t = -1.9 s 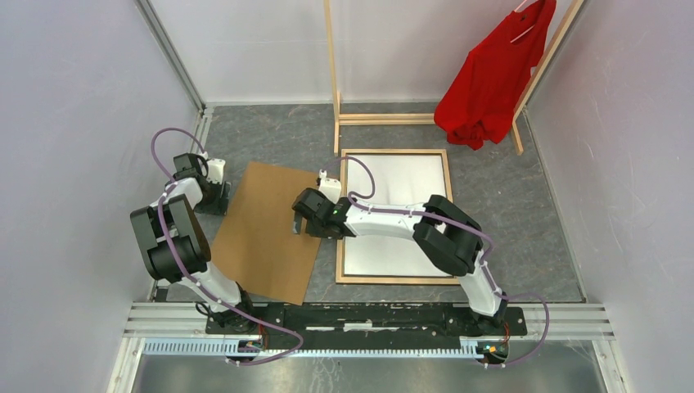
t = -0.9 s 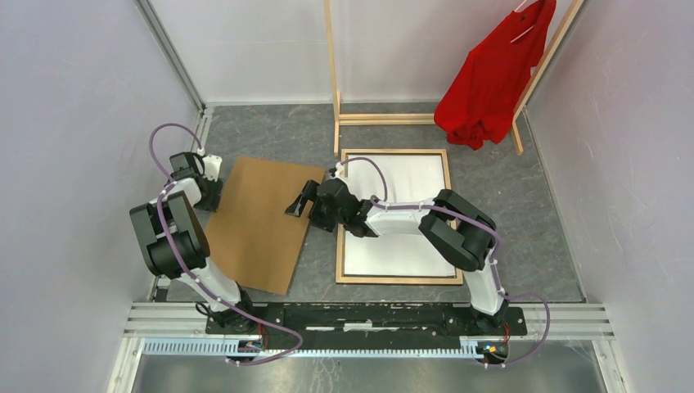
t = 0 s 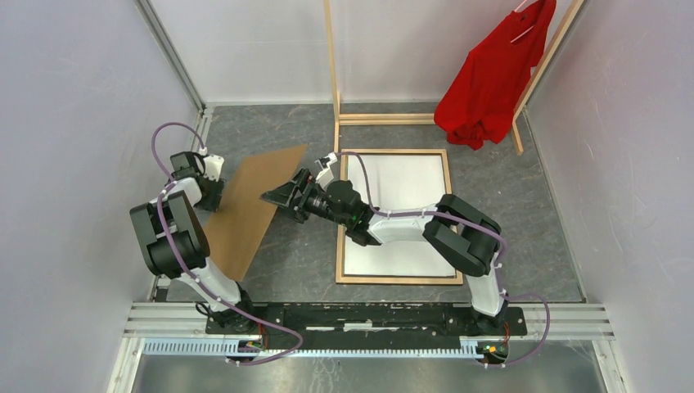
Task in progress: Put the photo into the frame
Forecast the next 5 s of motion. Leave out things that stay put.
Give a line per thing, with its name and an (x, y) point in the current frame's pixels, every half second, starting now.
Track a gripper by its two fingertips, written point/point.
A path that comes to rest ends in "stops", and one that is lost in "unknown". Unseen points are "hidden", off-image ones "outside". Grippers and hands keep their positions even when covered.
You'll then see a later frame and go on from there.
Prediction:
brown backing board: (248, 214) (257, 213) (274, 194) (303, 168) (337, 148) (328, 155) (307, 161) (288, 164) (282, 161) (283, 181) (282, 194)
robot's left gripper: (197, 204)/(216, 209) (202, 205)/(221, 211) (206, 211)/(232, 217) (211, 167)/(238, 177) (247, 173)/(268, 209) (257, 203)/(268, 239) (258, 193)/(268, 225) (267, 201)/(268, 207) (262, 191)/(262, 191) (254, 171)/(254, 171) (262, 208)/(262, 208)
robot's right gripper: (262, 196)/(273, 207) (277, 205)/(287, 211) (298, 196)/(298, 196) (326, 160)/(326, 160) (357, 147)/(357, 147) (361, 151)/(361, 151) (341, 154)/(341, 154) (326, 160)/(326, 160) (322, 164)/(336, 180) (364, 179)/(385, 156) (352, 214)/(352, 177)

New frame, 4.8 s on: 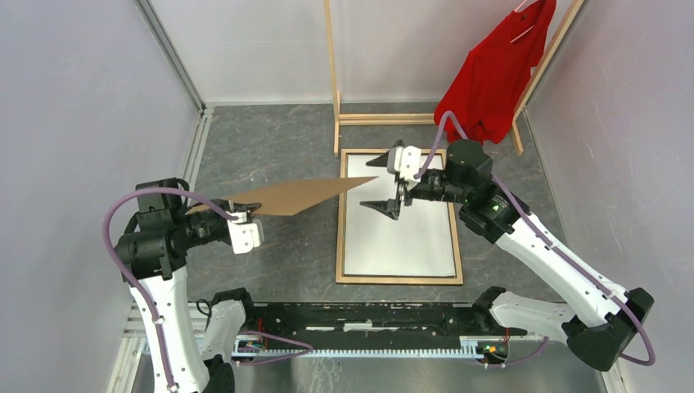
brown backing board: (284, 196) (279, 189) (273, 182) (304, 167) (346, 181) (370, 197) (368, 194) (360, 184) (353, 182) (352, 185) (360, 190)
robot's left gripper: (261, 204)/(261, 204) (263, 210)/(263, 210) (259, 181)/(266, 213) (213, 110)/(247, 138) (207, 126)/(241, 140) (256, 186)/(279, 201) (286, 184)/(304, 211) (317, 212)/(324, 246) (320, 222)/(323, 256) (315, 214)/(317, 248) (308, 214)/(309, 248)
robot's right gripper: (361, 201)/(366, 165) (335, 218)/(334, 191) (329, 193)/(329, 193) (333, 160)/(333, 160) (373, 154)/(373, 154) (418, 177)/(418, 177) (403, 180)/(403, 180) (395, 171)/(395, 171) (388, 174)/(388, 174) (385, 179)/(385, 179) (394, 190)/(394, 190)

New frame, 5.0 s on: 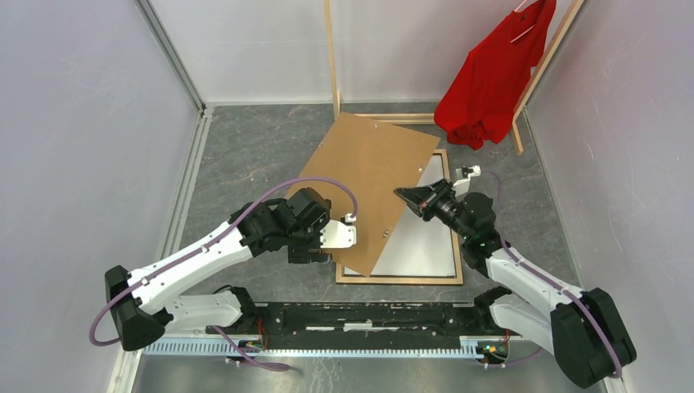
brown backing board: (361, 190) (378, 199) (387, 207) (393, 221) (395, 222) (392, 221) (404, 205) (404, 206) (395, 213) (384, 221) (376, 230)
wooden picture frame: (397, 216) (397, 216) (397, 216) (397, 216) (399, 215) (399, 215) (399, 215) (398, 216) (392, 220) (383, 226) (376, 231)
robot's left gripper: (307, 215)/(308, 249) (295, 214)/(297, 249) (285, 200)/(292, 228) (307, 203)/(312, 232) (320, 207)/(324, 234) (321, 211)/(328, 237) (325, 213)/(332, 239) (329, 203)/(336, 229) (322, 195)/(332, 218) (309, 198)/(321, 220) (302, 206)/(313, 228)
robot's right gripper: (396, 190)/(396, 190) (415, 195)/(415, 195) (426, 197)/(426, 197) (431, 202)/(431, 202) (432, 203)/(434, 205) (429, 208)/(429, 208) (444, 183)/(444, 183) (443, 184)/(443, 184) (433, 195)/(433, 195) (419, 201)/(419, 201) (409, 217)/(416, 220)

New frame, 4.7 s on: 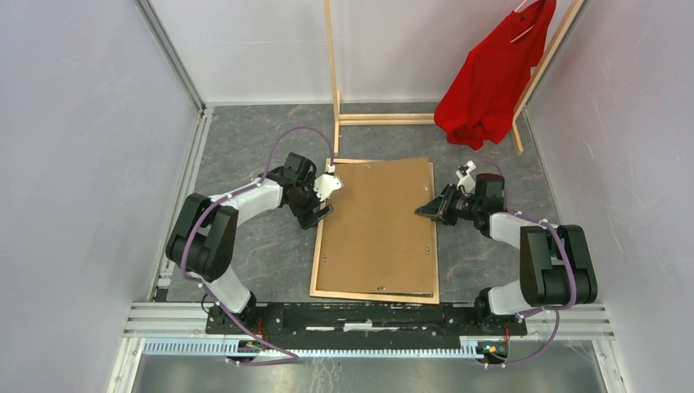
robot's left gripper: (306, 203)/(317, 224) (304, 204)/(315, 226) (300, 202)/(312, 223) (299, 203)/(311, 224) (301, 208)/(312, 228) (307, 219)/(314, 230) (310, 234)/(314, 239) stops
robot's right gripper: (416, 212)/(417, 213) (397, 220)/(419, 224) (396, 223)/(423, 219) (403, 221)/(430, 215) (397, 225)/(421, 221) (354, 248)/(359, 244) (324, 260)/(329, 256) (320, 263)/(326, 259) (316, 263)/(322, 259) stops

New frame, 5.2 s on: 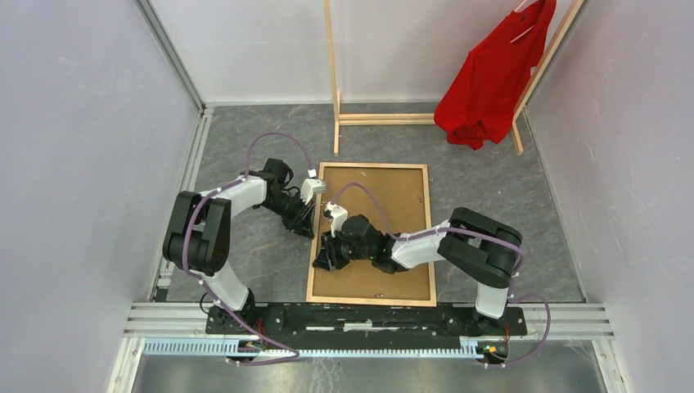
robot's left gripper: (312, 234)/(313, 236) (311, 227)/(313, 229) (314, 208)/(316, 210) (316, 208)/(316, 209) (316, 208)/(316, 209) (313, 209)/(314, 210) (302, 219)/(304, 222) (307, 248)/(309, 253) (318, 257)/(319, 263) (315, 268)/(317, 290) (308, 179)/(315, 203)
robot's right gripper: (314, 264)/(318, 261) (315, 247)/(323, 242) (338, 215)/(349, 212) (325, 206)/(334, 204) (317, 207)/(325, 206) (314, 206)/(322, 204) (365, 175)/(387, 175) (409, 197)/(434, 202) (390, 179)/(414, 182) (373, 176)/(398, 176) (398, 190)/(425, 191)

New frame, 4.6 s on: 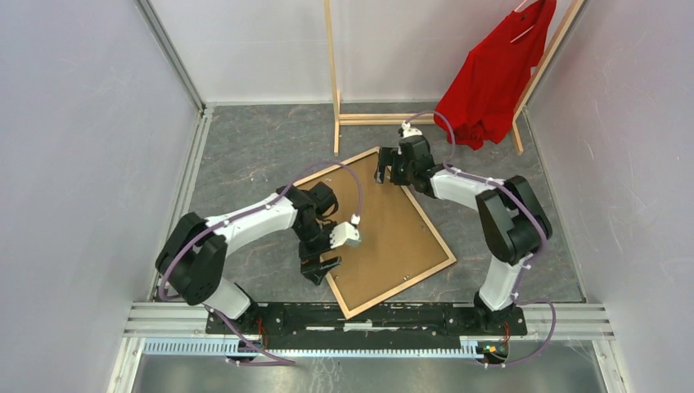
robot's left gripper: (318, 258)/(319, 282) (296, 158)/(307, 177) (289, 154)/(304, 168) (291, 171)/(304, 185) (286, 198)/(295, 215) (287, 227)/(291, 246) (290, 238)/(293, 256) (289, 228)/(293, 246) (293, 224)/(298, 231) stops
robot's right gripper: (376, 175)/(402, 175) (407, 226)/(433, 227) (418, 272)/(441, 275) (412, 274)/(435, 279) (421, 256)/(448, 261) (424, 251)/(452, 254) (415, 226)/(442, 229) (419, 189)/(447, 192) (363, 212)/(383, 210) (310, 239)/(327, 235) (298, 242)/(314, 238)

